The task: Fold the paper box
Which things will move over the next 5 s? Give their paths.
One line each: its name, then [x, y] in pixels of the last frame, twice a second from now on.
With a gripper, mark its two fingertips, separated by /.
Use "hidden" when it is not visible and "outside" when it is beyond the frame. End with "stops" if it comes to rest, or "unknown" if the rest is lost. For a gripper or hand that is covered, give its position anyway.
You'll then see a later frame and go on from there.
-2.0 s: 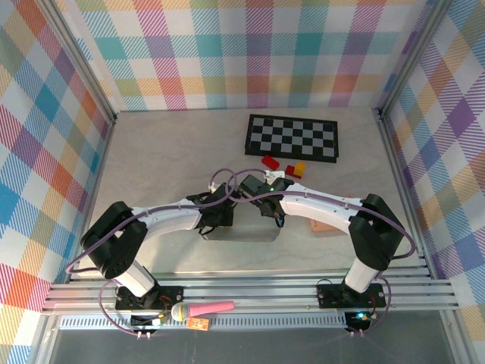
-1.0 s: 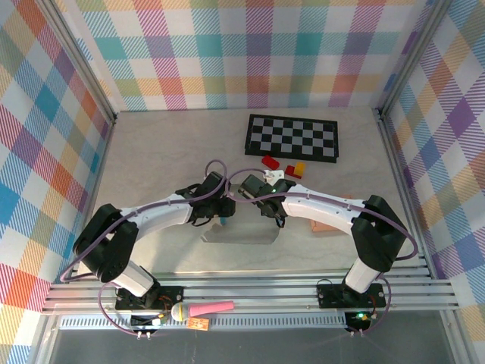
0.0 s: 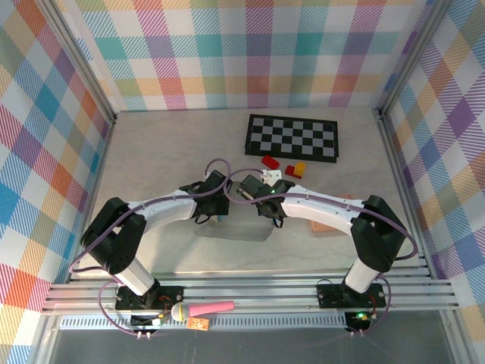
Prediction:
blue paper box: [242, 215] [240, 215] [242, 215] [242, 213] [239, 214] [241, 213] [247, 207] [249, 203] [245, 202] [242, 202] [241, 202]
robot's left gripper: [219, 205]/[219, 205] [216, 205]/[217, 205] [211, 200]/[222, 201] [218, 201]/[222, 202] [215, 202]/[215, 202] [208, 203]/[219, 204] [216, 190]/[231, 190] [177, 177]/[191, 173] [190, 221]/[201, 216] [202, 219]/[212, 215] [208, 203]/[218, 198]
robot's right gripper: [276, 200]/[277, 200] [274, 201]/[274, 201] [275, 201]/[275, 201] [275, 202]/[276, 202] [274, 203]/[274, 203] [274, 204]/[274, 204] [277, 204]/[278, 204] [280, 215]/[281, 215] [262, 229]/[262, 230] [252, 226]/[257, 235] [243, 186]/[256, 196]

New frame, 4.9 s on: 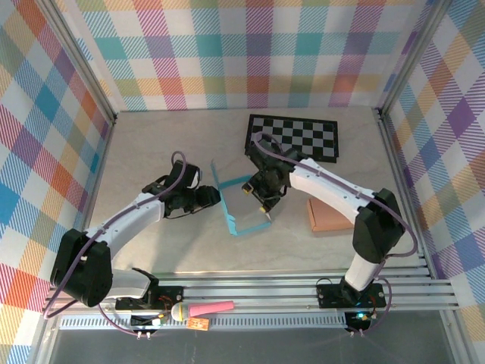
blue paper box: [241, 202] [241, 202] [242, 203] [247, 208] [252, 210] [252, 202] [252, 202] [252, 202] [252, 202] [252, 200] [253, 198]
robot's left gripper: [207, 204]/[218, 200] [208, 201]/[218, 197] [208, 202]/[218, 197] [193, 202]/[205, 198] [179, 209]/[192, 206] [179, 220]/[193, 218] [197, 211]/[212, 213] [205, 198]/[219, 202] [208, 195]/[221, 198] [215, 190]/[221, 191] [219, 188]/[220, 188]
robot's right gripper: [249, 194]/[261, 206] [218, 179]/[232, 180] [214, 187]/[223, 186] [228, 185]/[229, 185] [252, 177]/[253, 178] [250, 171]/[252, 178] [277, 145]/[292, 153] [288, 190]/[303, 179] [281, 181]/[292, 172] [279, 175]/[285, 170] [276, 175]/[279, 173]

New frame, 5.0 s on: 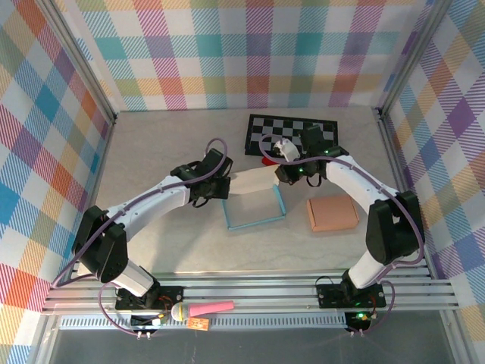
blue paper box: [253, 198] [249, 195] [237, 186] [234, 194] [234, 202] [234, 209] [237, 214] stops
robot's left gripper: [219, 188]/[220, 188] [218, 185]/[218, 185] [210, 169]/[210, 169] [206, 180]/[206, 180] [203, 189]/[204, 189] [205, 199]/[205, 199] [206, 200]/[206, 200] [208, 199]/[208, 199] [209, 197]/[209, 197] stops
robot's right gripper: [276, 175]/[279, 172] [275, 173]/[275, 172] [264, 167]/[264, 167] [259, 176]/[259, 176] [257, 187]/[258, 187] [252, 202]/[263, 198] [243, 208]/[263, 203] [256, 184]/[274, 190] [266, 178]/[277, 192] [263, 191]/[271, 202] [262, 196]/[268, 205]

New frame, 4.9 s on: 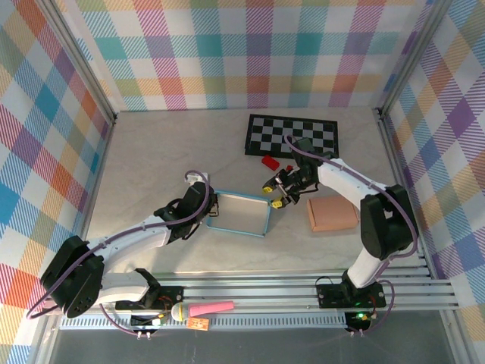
blue paper box: [239, 213] [240, 209] [241, 207] [243, 207] [245, 206] [246, 206] [246, 206] stops
robot's left gripper: [211, 197]/[211, 197] [211, 204]/[214, 203] [201, 215]/[213, 212] [188, 192]/[200, 185] [213, 198]/[222, 195] [215, 203]/[221, 201] [214, 208]/[221, 206] [215, 208]/[222, 207] [218, 207]/[221, 207] [220, 213]/[221, 213] [220, 214]/[221, 214]
robot's right gripper: [263, 195]/[269, 204] [263, 203]/[268, 208] [264, 207]/[269, 212] [267, 208]/[271, 212] [269, 209]/[273, 212] [270, 208]/[274, 210] [271, 209]/[279, 212] [270, 212]/[276, 214] [272, 213]/[273, 213] [267, 208]/[279, 212] [267, 204]/[282, 207]

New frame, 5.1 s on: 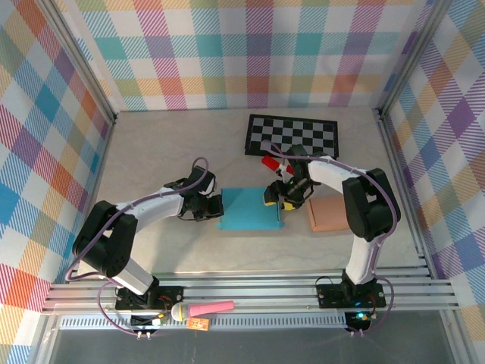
robot's left gripper: [220, 214]/[221, 214] [218, 216]/[218, 216] [213, 217]/[213, 217] [213, 216]/[214, 216] [212, 207]/[217, 204] [212, 213]/[220, 210] [218, 209]/[224, 206] [212, 187]/[223, 184] [231, 202]/[240, 215] [234, 207]/[239, 225] [236, 198]/[241, 216]
robot's right gripper: [266, 204]/[281, 208] [261, 202]/[276, 206] [261, 203]/[276, 208] [256, 200]/[265, 205] [257, 201]/[263, 205] [257, 203]/[264, 207] [259, 204]/[266, 209] [258, 206]/[264, 213] [263, 206]/[267, 215] [266, 207]/[271, 217] [269, 207]/[273, 216]

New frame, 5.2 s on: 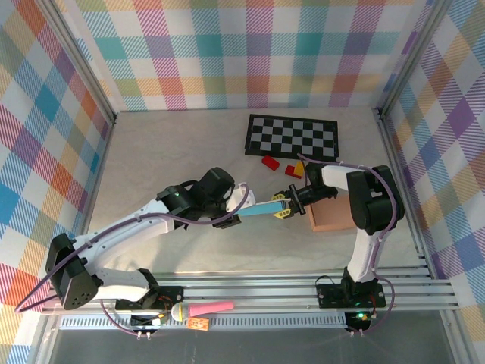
blue paper box: [257, 209] [257, 209] [257, 206] [254, 200] [249, 200] [247, 202] [245, 206] [243, 210] stops
robot's left gripper: [232, 196]/[238, 216] [238, 200]/[242, 219] [243, 202]/[246, 214] [242, 199]/[246, 207] [237, 198]/[242, 205] [236, 198]/[241, 206] [237, 199]/[240, 204] [233, 205]/[236, 212] [230, 209]/[232, 216] stops
robot's right gripper: [270, 206]/[274, 216] [270, 207]/[274, 216] [272, 196]/[280, 212] [295, 174]/[302, 191] [280, 177]/[291, 188] [275, 183]/[284, 191] [275, 178]/[286, 185] [278, 176]/[287, 174] [273, 190]/[281, 185] [272, 192]/[277, 188] [271, 192]/[275, 190]

